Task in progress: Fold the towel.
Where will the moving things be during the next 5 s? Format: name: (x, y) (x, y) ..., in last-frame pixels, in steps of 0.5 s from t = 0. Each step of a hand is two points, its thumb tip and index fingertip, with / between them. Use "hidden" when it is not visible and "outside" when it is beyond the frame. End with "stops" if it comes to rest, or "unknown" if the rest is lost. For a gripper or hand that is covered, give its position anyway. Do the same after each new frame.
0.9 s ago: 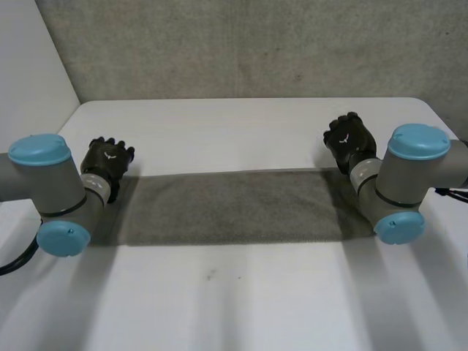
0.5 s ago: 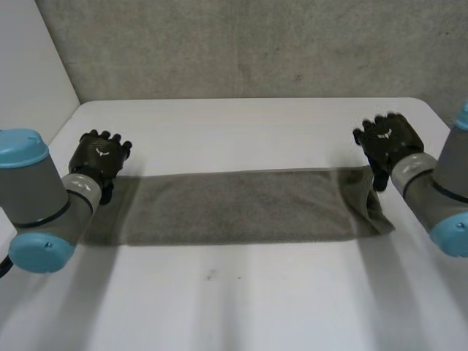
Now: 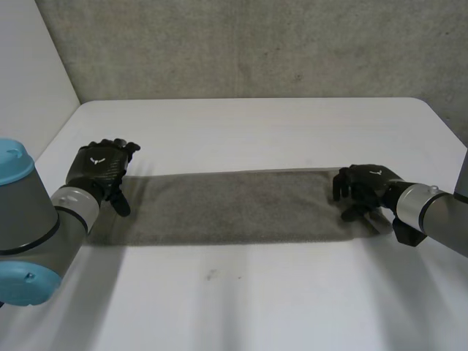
grey towel: (236, 207) (236, 207) (236, 207) (236, 207) (236, 207) (236, 207) (293, 214) (313, 219) (282, 220) (269, 220) (269, 220)
left hand: (126, 214)/(138, 148) (125, 218)/(138, 152) (126, 221)/(139, 155) (127, 223)/(140, 158) (128, 224)/(141, 159) (128, 226)/(142, 161) (129, 225)/(143, 159) (129, 220)/(144, 153) (129, 213)/(143, 145) (187, 222)/(204, 153) (217, 239)/(228, 173)
right hand: (345, 217)/(336, 197) (389, 230)/(374, 184) (387, 234)/(372, 200) (385, 238)/(370, 208) (384, 240)/(367, 206) (384, 238)/(369, 207) outside outside (228, 243)/(197, 192) (294, 251)/(266, 193) (350, 254)/(328, 210)

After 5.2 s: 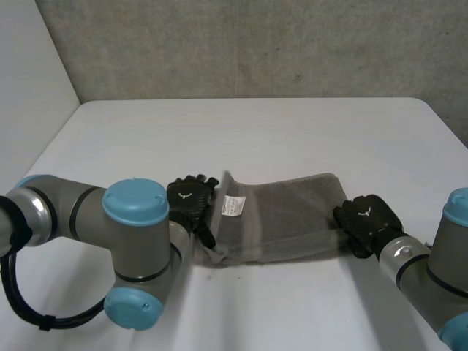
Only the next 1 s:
grey towel: (269, 219) (253, 221) (237, 222)
left hand: (211, 246)/(217, 182) (186, 226)/(191, 158) (161, 206)/(165, 134)
right hand: (358, 254)/(339, 220) (291, 252)/(264, 209) (224, 251)/(189, 198)

